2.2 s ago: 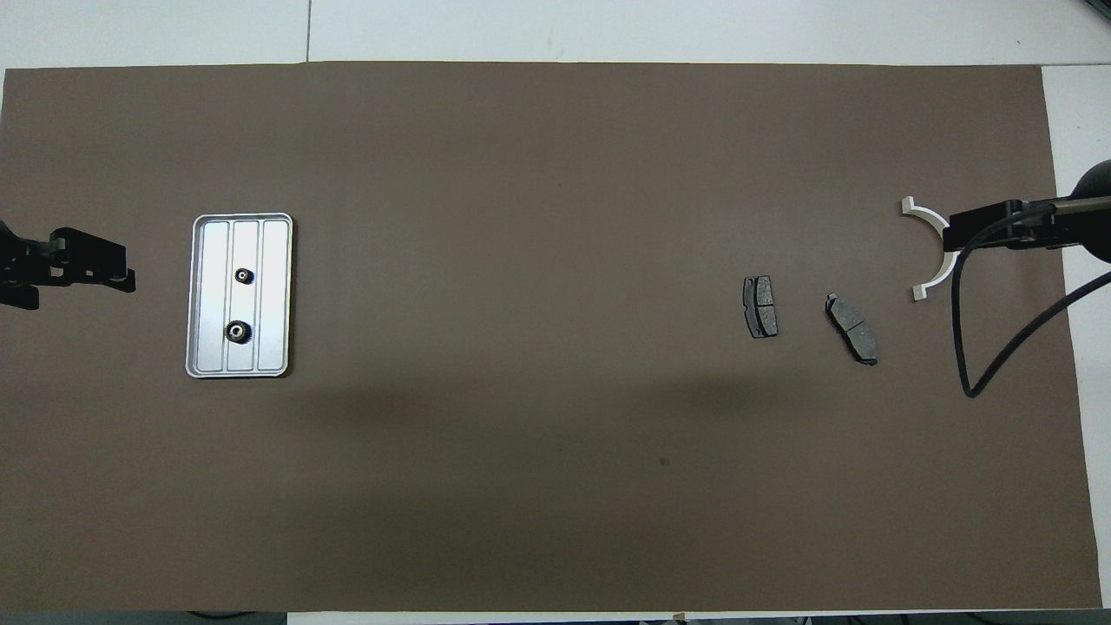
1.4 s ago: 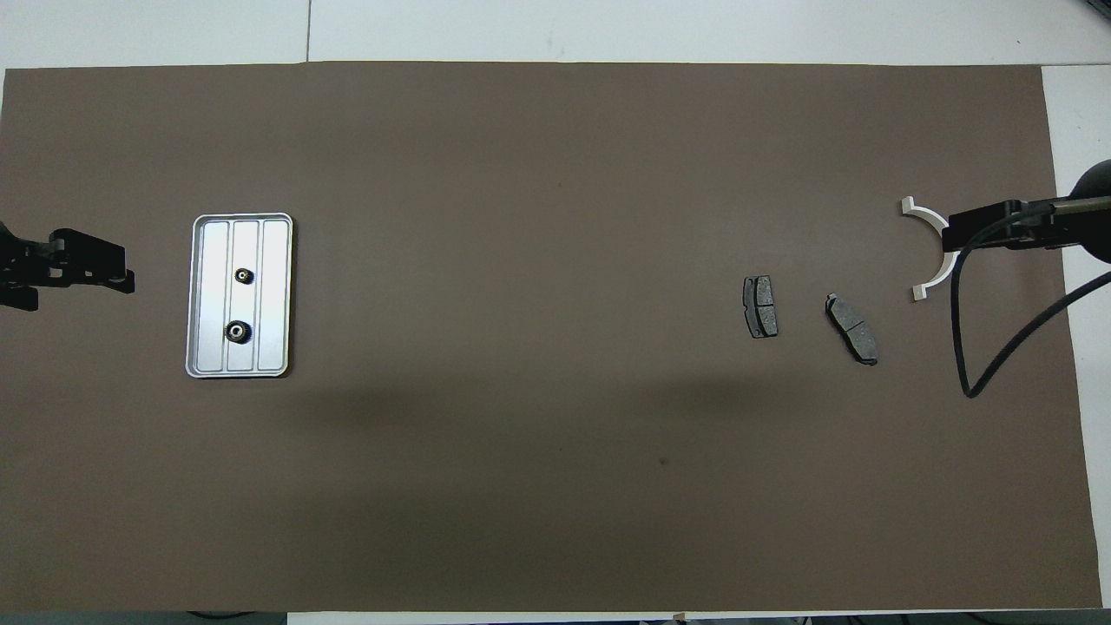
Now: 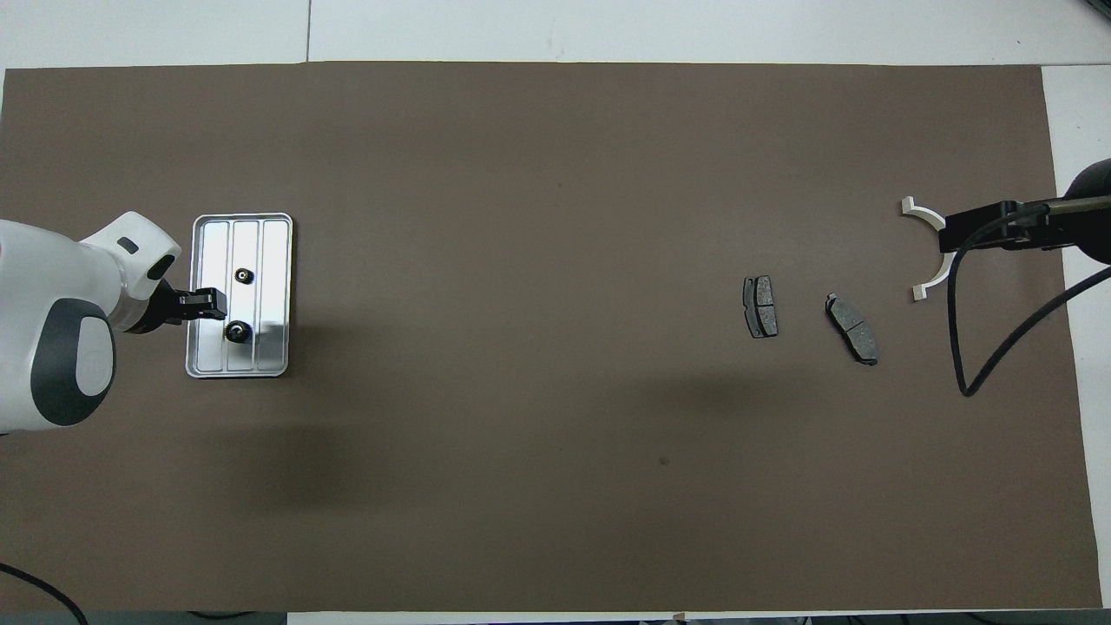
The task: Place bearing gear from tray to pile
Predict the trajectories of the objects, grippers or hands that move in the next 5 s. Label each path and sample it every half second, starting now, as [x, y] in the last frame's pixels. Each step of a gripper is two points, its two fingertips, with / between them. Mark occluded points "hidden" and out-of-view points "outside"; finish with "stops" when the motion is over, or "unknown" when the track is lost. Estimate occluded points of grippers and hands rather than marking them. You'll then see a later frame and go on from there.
large black bearing gear: [238, 332] [238, 332] [238, 332] [238, 332] [238, 332] [238, 332] [358, 288] hidden hidden hidden [540, 302]
robot's left gripper: [215, 311]/[173, 316] [230, 318]/[190, 323] [238, 322]/[199, 329] [250, 325]/[212, 333] [250, 327]/[216, 334] [248, 324]/[225, 329] [359, 270]/[338, 282] [522, 271]/[503, 285] [548, 293]/[530, 306] [546, 294]/[529, 307] [532, 269]/[488, 302]
robot's right gripper: [1044, 237]/[948, 241] [1044, 238]/[947, 241] [1044, 238]/[947, 241] [1034, 239]/[939, 242] [1033, 239]/[938, 242] [1033, 239]/[938, 242] [982, 233]/[893, 239] [898, 218]/[817, 219] [882, 214]/[804, 215] [875, 212]/[799, 209] [815, 225]/[742, 217]

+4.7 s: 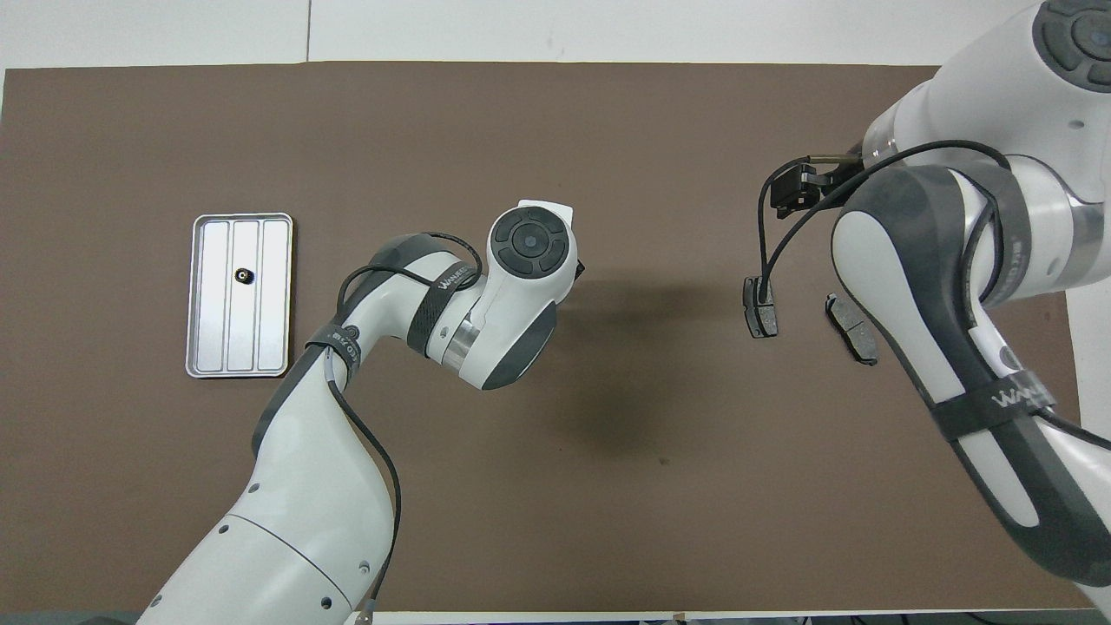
robot's left gripper: [546, 293]/[525, 308] [480, 246]/[429, 282] [302, 245]/[245, 262] [244, 254]/[217, 259] [250, 265]/[224, 269] [251, 274]/[225, 278] [253, 273]/[232, 277] [250, 272]/[235, 275] [243, 267]/[228, 271] [245, 266]/[230, 271] [298, 244]/[284, 251]
robot's right gripper: [862, 215]/[787, 210] [784, 230]/[712, 220] [665, 251]/[600, 230] [591, 284]/[534, 257] [571, 299]/[515, 276] [564, 302]/[514, 281] [563, 300]/[514, 280] [560, 298]/[517, 281] [551, 306]/[513, 292] [544, 308]/[523, 301] [562, 295]/[541, 288]

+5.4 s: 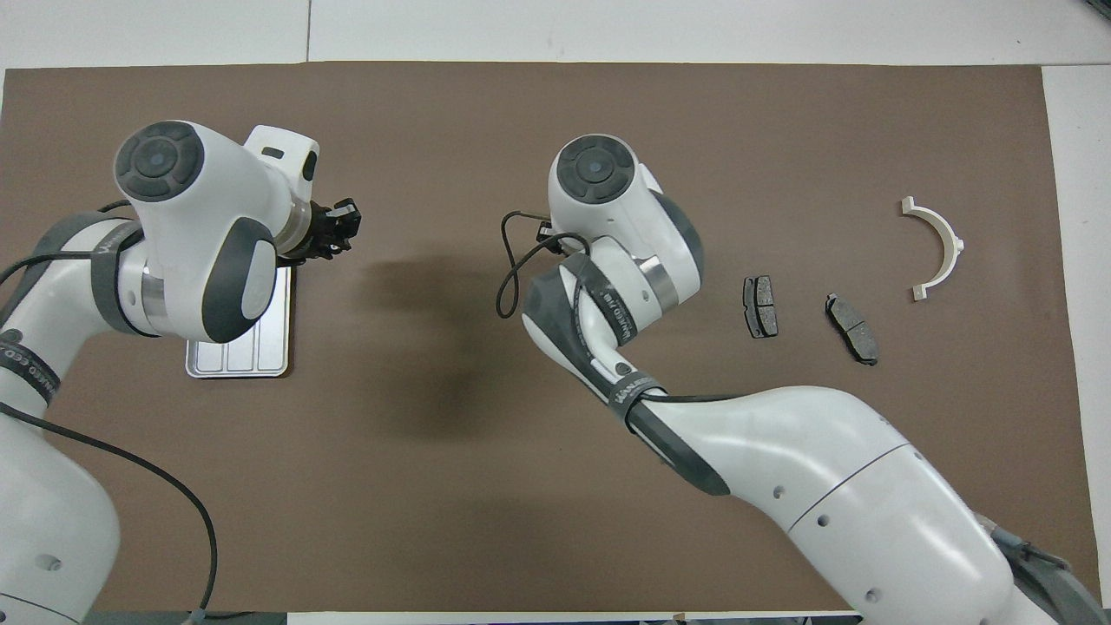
robot's left gripper: [394, 248]/[381, 257] [532, 276]/[520, 285] [528, 282]/[516, 291] [527, 285]/[515, 294] [529, 271]/[497, 293] [442, 213]/[388, 258] [240, 215]/[165, 256] [141, 253]/[54, 290] [135, 265]/[48, 302] [145, 271]/[57, 301] [146, 272]/[56, 298]
robot's right gripper: [643, 233]/[621, 228] [711, 204]/[689, 202] [757, 198]/[734, 198] [783, 191]/[760, 191] [779, 195]/[756, 196] [784, 197]/[744, 197] [725, 210]/[663, 202] [642, 239]/[582, 221] [586, 272]/[528, 251] [562, 286]/[505, 266] [545, 290]/[489, 270]

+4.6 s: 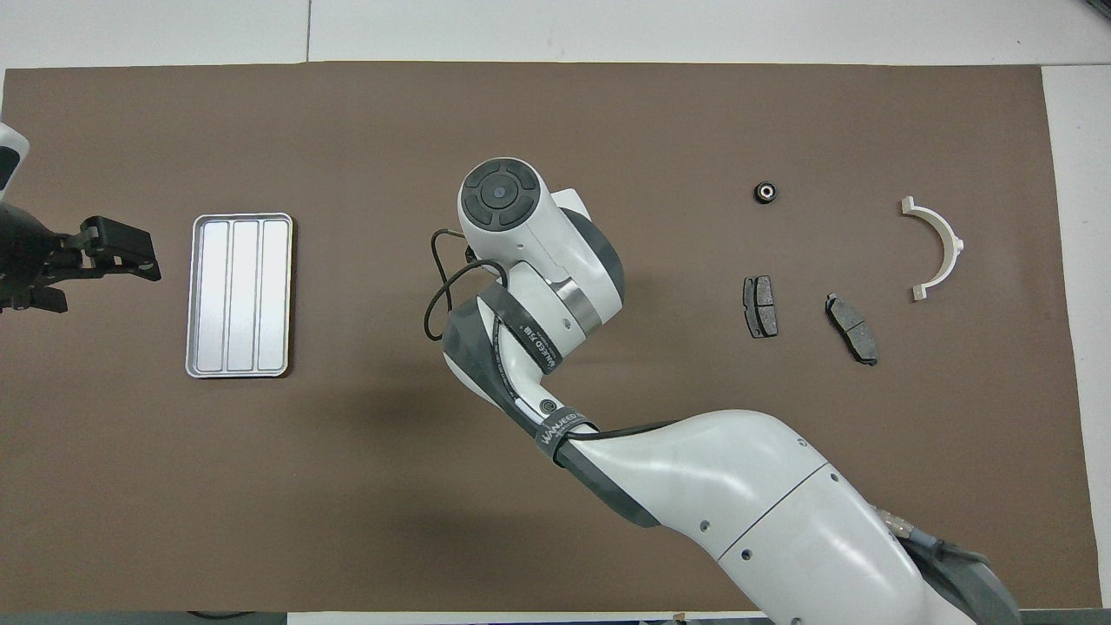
robot's right gripper: [557, 291]/[500, 271] [543, 290]/[491, 272] [543, 289]/[495, 272] [535, 286]/[508, 276] [530, 286]/[513, 279] [533, 291]/[519, 286] [551, 280]/[537, 275] [674, 205]/[658, 202] [824, 170]/[807, 171] [862, 186]/[847, 186] [854, 189]/[839, 190]

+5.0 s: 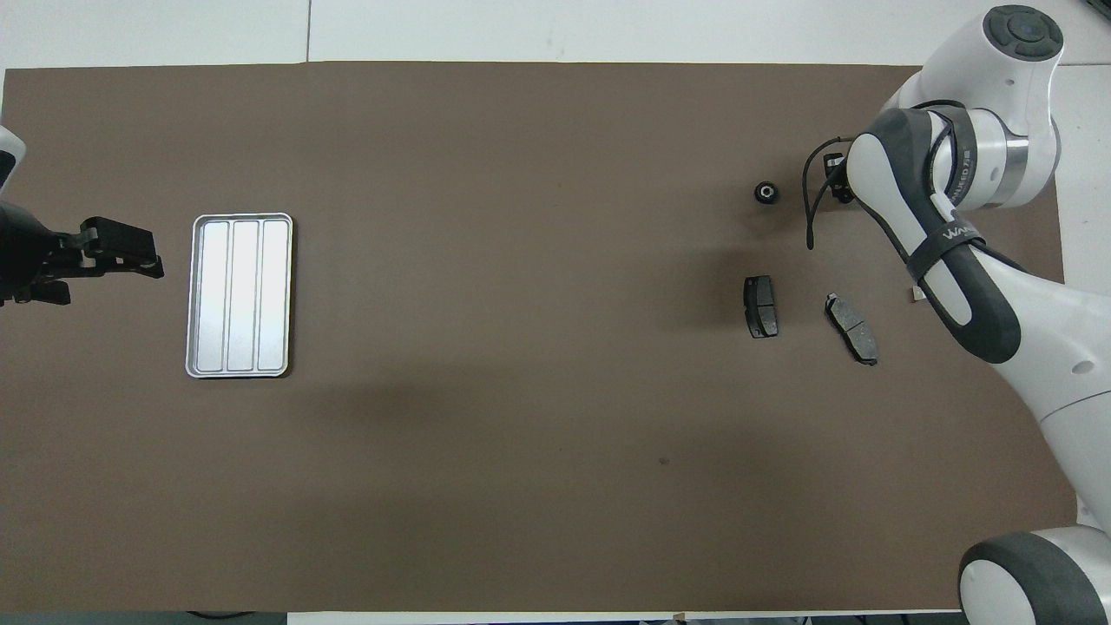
robot's right gripper: [853, 190]/[838, 190] [848, 191]/[834, 191] [865, 196]/[822, 196] [920, 188]/[850, 191] [995, 169]/[902, 177] [1055, 181]/[946, 197] [1095, 235]/[970, 257] [1073, 250]/[958, 268] [1068, 242]/[962, 252] [1076, 251]/[970, 259] [1066, 263]/[962, 272]

